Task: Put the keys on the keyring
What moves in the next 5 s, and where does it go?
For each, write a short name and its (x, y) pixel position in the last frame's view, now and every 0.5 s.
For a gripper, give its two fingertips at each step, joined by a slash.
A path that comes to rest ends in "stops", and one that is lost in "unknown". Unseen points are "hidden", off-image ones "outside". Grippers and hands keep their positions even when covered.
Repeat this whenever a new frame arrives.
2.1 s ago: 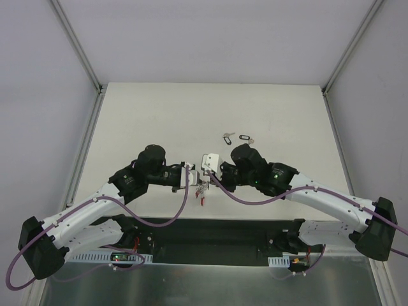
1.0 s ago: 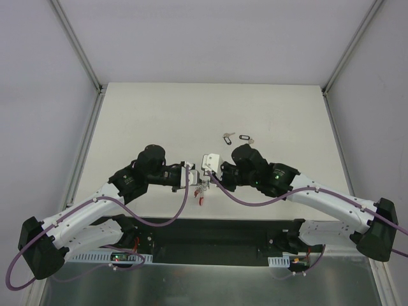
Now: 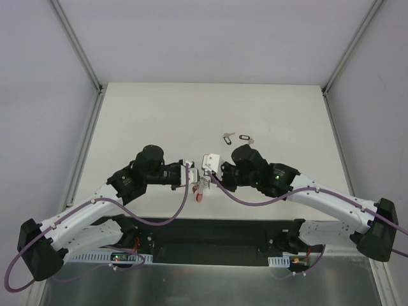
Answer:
keyring with red tags: (199, 189) (190, 177) (184, 172) (181, 170) (175, 167) (178, 166) (178, 167) stops
key with black tag: (209, 183) (229, 187) (231, 185) (223, 179) (221, 180) (220, 180) hidden hidden (220, 180) hidden hidden
robot's left gripper: (201, 177)/(201, 178) (185, 159)/(185, 159) (179, 155)/(179, 155) (174, 152)/(174, 152) stops
robot's right gripper: (212, 181)/(212, 181) (233, 183)/(233, 183) (235, 184)/(235, 184) (223, 176)/(223, 176) (218, 177)/(219, 177) (216, 178)/(216, 178) (211, 180)/(214, 173) (213, 179)/(217, 172) (211, 177)/(214, 172) (213, 178)/(215, 175) (213, 178)/(214, 176)

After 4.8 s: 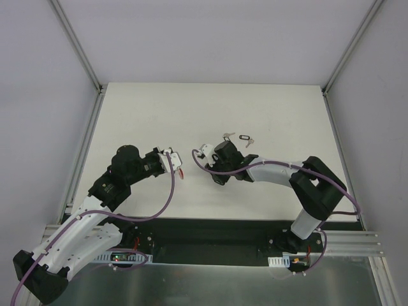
keyring with red tags: (180, 170) (178, 169) (178, 169) (187, 176) (199, 192) (197, 192) (196, 190) (199, 190) stops
key with black tag: hidden (216, 181) (217, 180) (214, 172) (205, 187) hidden hidden hidden hidden hidden hidden
robot's left gripper: (175, 153)/(175, 153) (175, 153)/(175, 153) (176, 154)/(177, 155) (186, 164)/(186, 164) (199, 180)/(199, 180) (200, 180)/(200, 180) (201, 177)/(201, 178) stops
robot's right gripper: (213, 178)/(215, 176) (213, 177)/(213, 177) (215, 176)/(215, 176) (215, 169)/(215, 169) (213, 176)/(213, 176) (211, 176)/(211, 176) (207, 179)/(207, 179) stops

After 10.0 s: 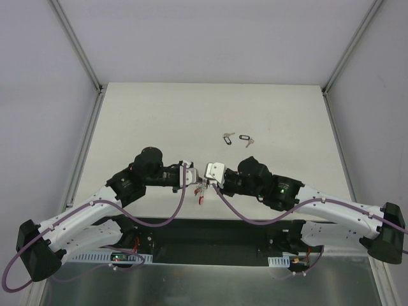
keyring with red tags: (200, 191) (201, 190) (202, 189) (202, 187) (202, 180) (202, 175) (200, 174) (203, 174) (204, 176) (205, 179) (204, 183)
key with black tag: (206, 184) (206, 184) hidden hidden hidden (206, 170) (203, 168) (205, 166) (207, 166) (210, 170) (212, 175)
robot's left gripper: (203, 180)/(203, 180) (204, 179)/(204, 179) (204, 177)/(204, 178) (204, 174)/(204, 175) (203, 168)/(203, 169) (201, 162)/(201, 163) (201, 162)/(201, 162) (200, 162)/(200, 162) (199, 160)/(200, 163) (200, 157)/(204, 165) (203, 165)/(204, 171)
robot's right gripper: (207, 182)/(207, 182) (208, 182)/(208, 182) (208, 181)/(208, 181) (209, 181)/(209, 181) (208, 180)/(209, 175) (206, 168)/(211, 160) (203, 164)/(207, 159) (202, 162)/(202, 162) (201, 163)/(201, 163) (208, 164)/(208, 164) (209, 173)/(209, 173)

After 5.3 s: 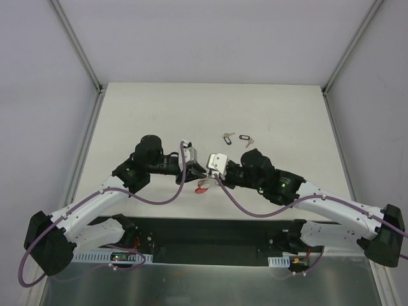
keyring with red tags: (204, 185) (209, 187) (205, 185) (206, 186) (212, 188) (214, 187) (208, 187) (209, 189) (213, 190) (211, 186) (208, 184)
robot's left gripper: (207, 172)/(207, 175) (208, 173)/(208, 176) (208, 170)/(209, 174) (209, 174)/(209, 175) (206, 167)/(206, 167) (205, 164)/(206, 166) (209, 174)/(209, 179) (209, 173)/(209, 178) (210, 176)/(210, 177) (209, 175)/(209, 175) (207, 169)/(207, 170)

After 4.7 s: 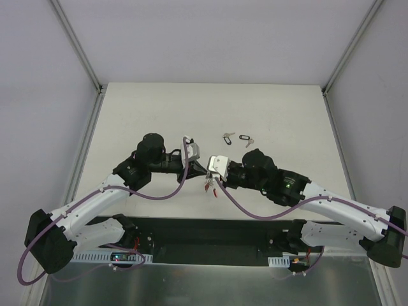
keyring with red tags: (210, 184) (207, 184) (207, 187) (207, 188) (207, 186) (205, 182) (205, 181) (207, 185) (210, 189) (211, 180) (195, 167)
key with black tag: (211, 177) (209, 177) (208, 178) (208, 179) (208, 178) (209, 175) (210, 174) (212, 177) (214, 181) (217, 174) (202, 163)
robot's left gripper: (208, 171)/(208, 172) (207, 169)/(207, 170) (209, 171)/(209, 173) (210, 172)/(210, 174) (209, 171)/(209, 171) (206, 166)/(206, 166) (206, 163)/(206, 164) (201, 160)/(204, 170) (205, 161)/(209, 176) (191, 150)/(201, 168) (148, 136)/(172, 149)
robot's right gripper: (212, 172)/(212, 172) (211, 171)/(211, 171) (210, 170)/(210, 170) (209, 171)/(209, 171) (210, 170)/(210, 170) (210, 170)/(210, 170) (209, 170)/(209, 170) (211, 170)/(211, 170) (212, 174)/(212, 174) (216, 168)/(216, 168) (201, 153)/(201, 153)

